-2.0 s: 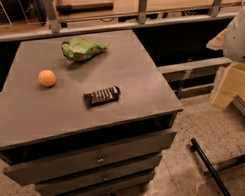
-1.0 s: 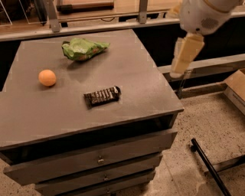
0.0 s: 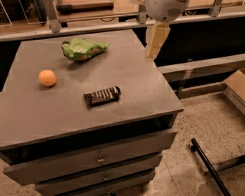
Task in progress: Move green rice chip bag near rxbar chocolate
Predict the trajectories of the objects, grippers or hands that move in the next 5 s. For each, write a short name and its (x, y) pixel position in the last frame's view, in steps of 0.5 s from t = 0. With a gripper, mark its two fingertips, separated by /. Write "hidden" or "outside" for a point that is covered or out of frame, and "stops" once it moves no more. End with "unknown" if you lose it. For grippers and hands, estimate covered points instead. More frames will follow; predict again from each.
robot gripper: (131, 0)/(149, 59) (128, 0)/(144, 57) (119, 0)/(133, 51) (107, 8)/(120, 53) (95, 16)/(106, 55) (91, 24)/(99, 52) (87, 24)/(97, 55) (82, 25)/(93, 56) (77, 26)/(88, 57) (76, 31)/(87, 59) (74, 36)/(85, 60)

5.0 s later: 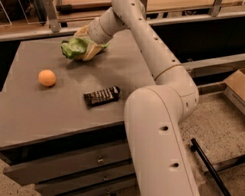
green rice chip bag: (83, 49) (85, 47) (87, 46) (105, 35) (110, 30) (110, 31) (109, 35) (100, 46) (92, 56) (87, 64) (90, 66)
robot gripper: (74, 36)/(85, 60) (78, 37)/(86, 55) (82, 39)/(88, 50) (99, 28)/(104, 39) (103, 23)/(108, 35) (102, 24)/(108, 35) (102, 28)/(108, 39) (95, 37)/(102, 50) (88, 47)/(96, 60) (84, 54)/(92, 68) (86, 56)/(93, 70)

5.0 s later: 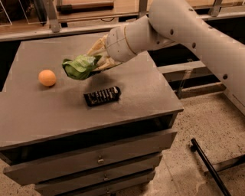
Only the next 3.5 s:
green rice chip bag: (90, 66) (96, 67) (100, 68) (101, 67) (103, 71) (104, 76) stops
robot gripper: (86, 56)/(93, 70) (89, 57)/(95, 71) (92, 59)/(96, 72) (93, 58)/(97, 71) (93, 47)/(99, 78) (94, 35)/(102, 86) (95, 29)/(106, 87) (108, 21)/(117, 81)

